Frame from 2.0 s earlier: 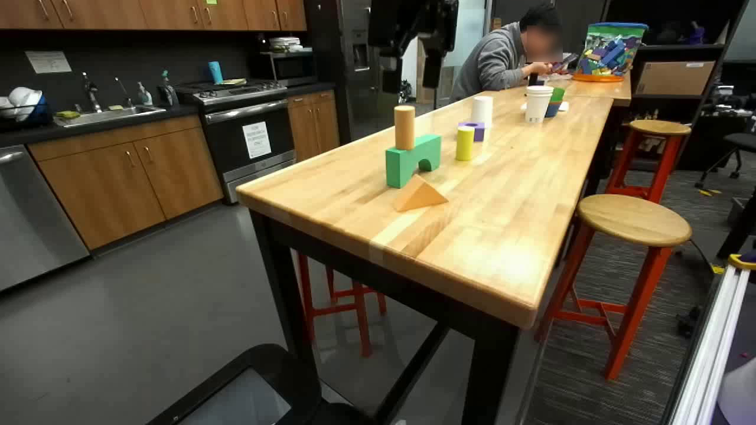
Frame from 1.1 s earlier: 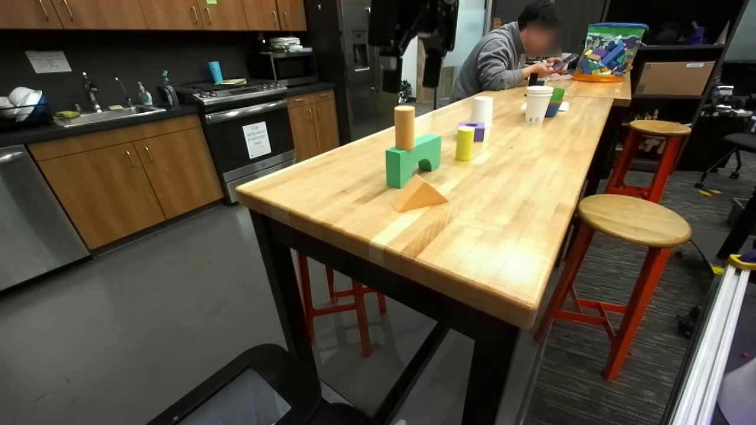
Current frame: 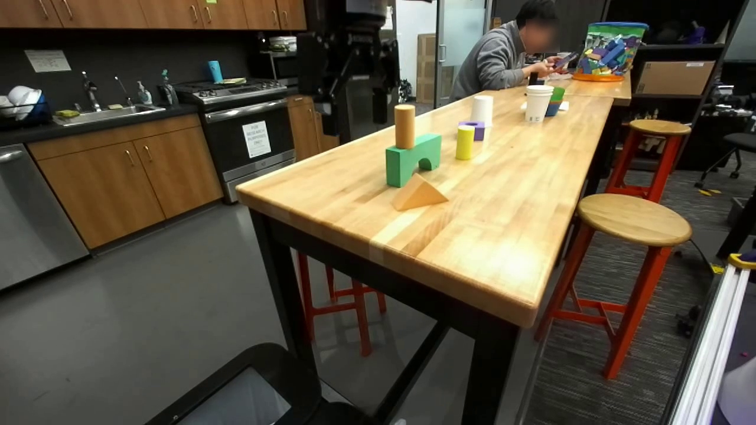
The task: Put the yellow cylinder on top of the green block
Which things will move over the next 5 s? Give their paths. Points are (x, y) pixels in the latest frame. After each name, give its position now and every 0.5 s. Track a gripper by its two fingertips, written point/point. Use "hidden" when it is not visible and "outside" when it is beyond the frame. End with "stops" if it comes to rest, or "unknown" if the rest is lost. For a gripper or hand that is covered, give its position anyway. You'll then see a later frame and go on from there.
gripper: (379, 125)/(334, 135) (383, 137)/(334, 146) (387, 140)/(339, 149) (412, 146)/(365, 155) (432, 144)/(389, 154) (453, 134)/(417, 147) (471, 127)/(444, 140) (486, 123)/(460, 135) (486, 123)/(460, 135) (485, 140)/(459, 152) (493, 144)/(466, 157)

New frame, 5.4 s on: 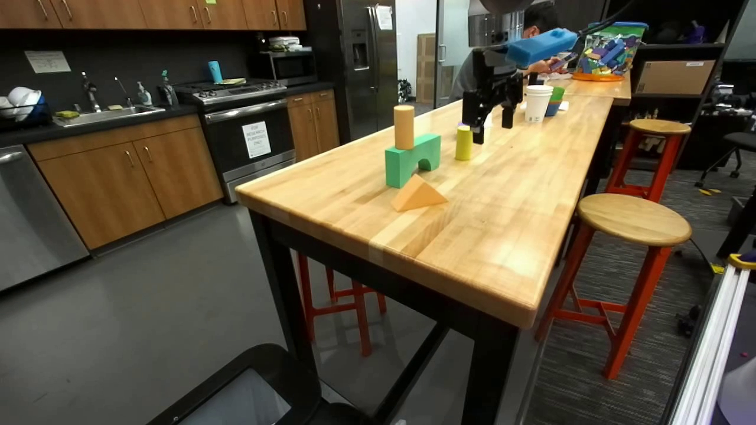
gripper: (505, 131)/(479, 145) (503, 118)/(479, 134) (500, 123)/(477, 139) (501, 122)/(477, 136) (488, 114)/(463, 127) (475, 115)/(450, 127) (472, 125)/(448, 136) (477, 125)/(452, 136) (476, 126)/(451, 136) (475, 130)/(450, 140) (477, 132)/(451, 142)

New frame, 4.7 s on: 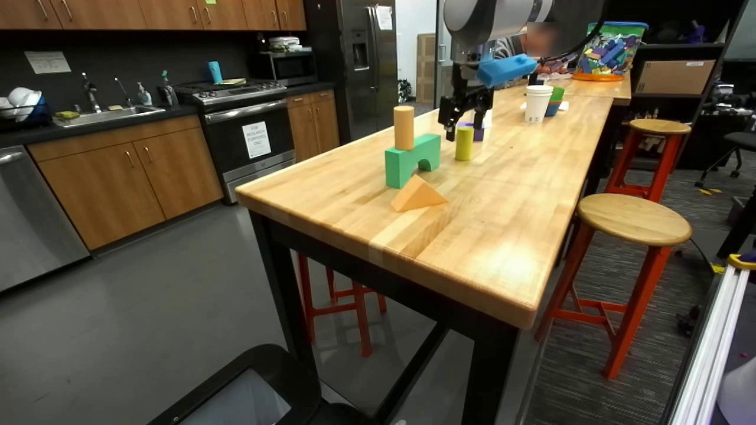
yellow cylinder: (465, 143) (465, 143) (464, 143) (463, 139) (463, 125) (464, 115) (463, 110) (461, 107) (458, 105) stops
gripper: (475, 131)/(450, 142) (477, 133)/(452, 142) (470, 138)/(458, 142) (468, 135)/(457, 139) (468, 120)/(457, 124) (470, 107)/(460, 112) (467, 104)/(457, 110) (466, 102)/(455, 107) (465, 98)/(455, 104) (458, 98)/(448, 104) (457, 98)/(447, 104)

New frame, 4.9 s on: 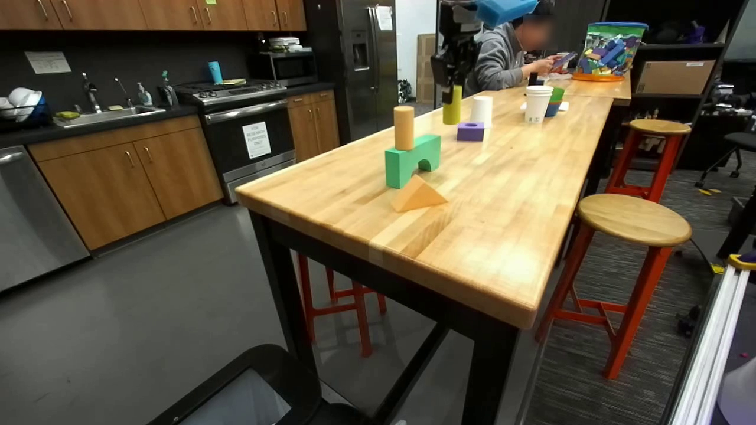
yellow cylinder: (452, 104) (448, 106) (445, 106) (442, 104) (440, 105) (438, 107) (434, 107) (431, 108) (428, 110) stops
gripper: (457, 98)/(447, 104) (452, 100)/(442, 106) (450, 100)/(440, 106) (447, 98)/(437, 104) (445, 98)/(434, 104) (443, 100)/(433, 106) (438, 99)/(428, 105) (435, 100)/(425, 107) (432, 104)/(422, 110) stops

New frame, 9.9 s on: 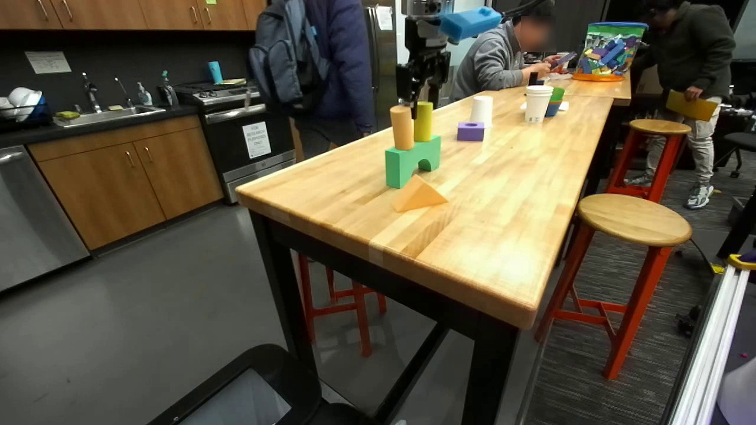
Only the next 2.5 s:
gripper: (431, 108)/(412, 119) (431, 108)/(412, 118) (433, 105)/(410, 118) (434, 105)/(411, 118) (445, 99)/(421, 111) (461, 54)/(436, 66)

